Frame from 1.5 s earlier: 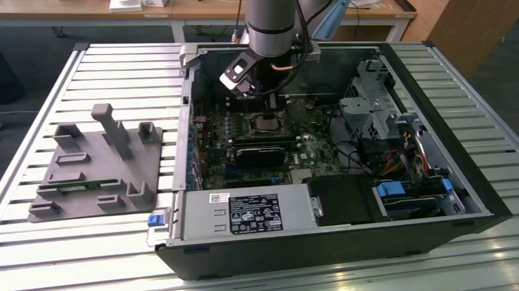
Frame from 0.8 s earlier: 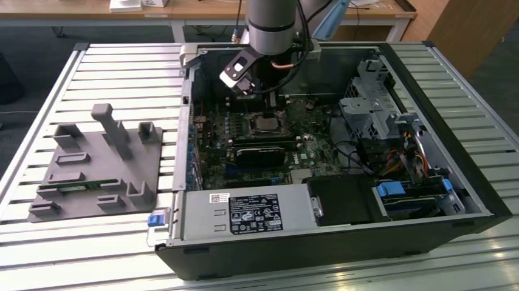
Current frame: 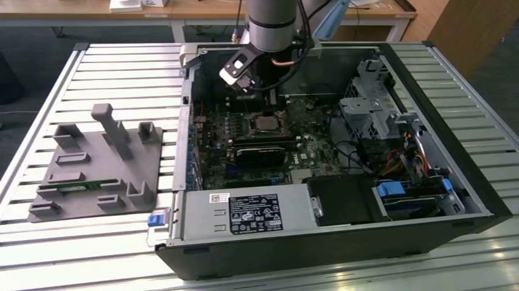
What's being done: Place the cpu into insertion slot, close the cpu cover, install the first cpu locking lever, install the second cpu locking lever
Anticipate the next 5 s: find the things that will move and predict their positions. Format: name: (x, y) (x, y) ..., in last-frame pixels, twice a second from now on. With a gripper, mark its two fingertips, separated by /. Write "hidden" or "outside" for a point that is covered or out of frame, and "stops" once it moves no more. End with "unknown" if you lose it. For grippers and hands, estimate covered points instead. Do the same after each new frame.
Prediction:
gripper: (267, 122)/(267, 122) (268, 120)/(267, 120) (268, 117)/(268, 117) (268, 111)/(268, 111) (268, 108)/(268, 108) (269, 111)/(269, 111) (273, 110)/(273, 109) (278, 109)/(278, 109) (281, 109)/(281, 109) (283, 109)/(283, 109) (288, 109)/(288, 109)

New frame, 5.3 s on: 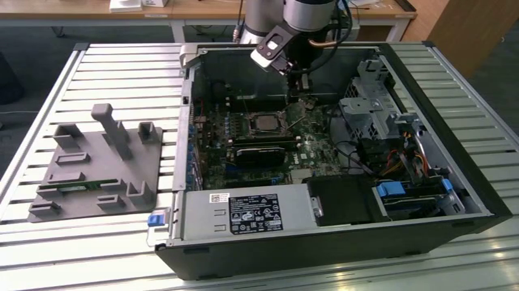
gripper: (291, 109)/(291, 109) (295, 109)/(295, 109) (298, 109)/(298, 109) (300, 110)/(300, 110) (302, 110)/(302, 110) (305, 111)/(305, 110) (308, 110)/(308, 110) (310, 111)/(310, 111) stops

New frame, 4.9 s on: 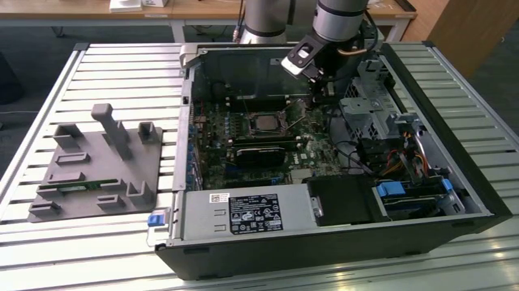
metal CPU socket cover: (294, 113) (294, 113) (294, 113) (293, 112) (291, 112) (289, 111) (288, 111) (287, 111) stops
gripper: (312, 113)/(312, 113) (312, 115)/(312, 114) (310, 115)/(310, 115) (307, 115)/(307, 115) (304, 115)/(304, 115) (301, 116)/(301, 115) (298, 116)/(297, 116) (296, 116)/(296, 116) (295, 116)/(294, 116) stops

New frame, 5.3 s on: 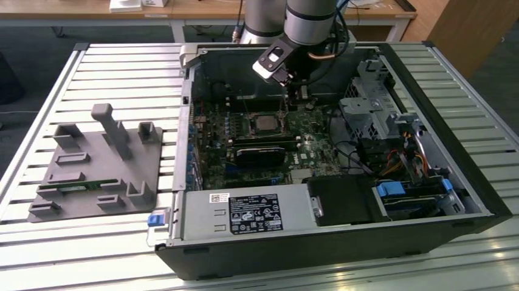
metal CPU socket cover: (282, 111) (273, 118) (267, 122) stops
gripper: (290, 117)/(290, 117) (287, 118)/(287, 118) (284, 120)/(284, 120) (278, 121)/(278, 121) (275, 123)/(274, 122) (272, 124)/(272, 124) (267, 125)/(267, 125) (263, 127)/(263, 126) (261, 128)/(261, 128) stops

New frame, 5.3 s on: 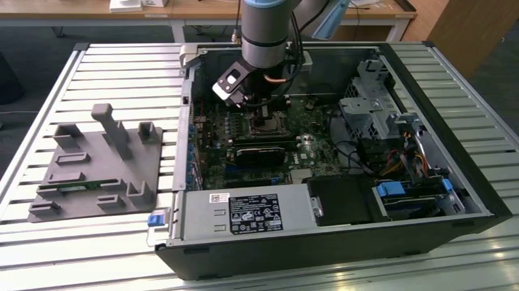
gripper: (259, 131)/(259, 131) (259, 129)/(259, 129) (260, 129)/(260, 128) (265, 128)/(265, 128) (267, 128)/(267, 128) (267, 128)/(267, 128) (267, 128)/(267, 128) (267, 128)/(267, 128) (268, 126)/(268, 126) (268, 123)/(268, 123) (268, 119)/(268, 119)

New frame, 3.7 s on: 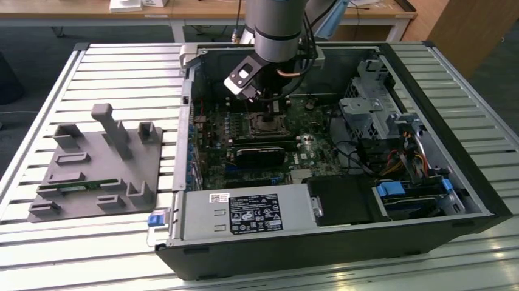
gripper: (267, 127)/(267, 127) (268, 125)/(268, 125) (268, 122)/(268, 122) (269, 117)/(268, 117) (269, 114)/(269, 113) (269, 111)/(269, 111) stops

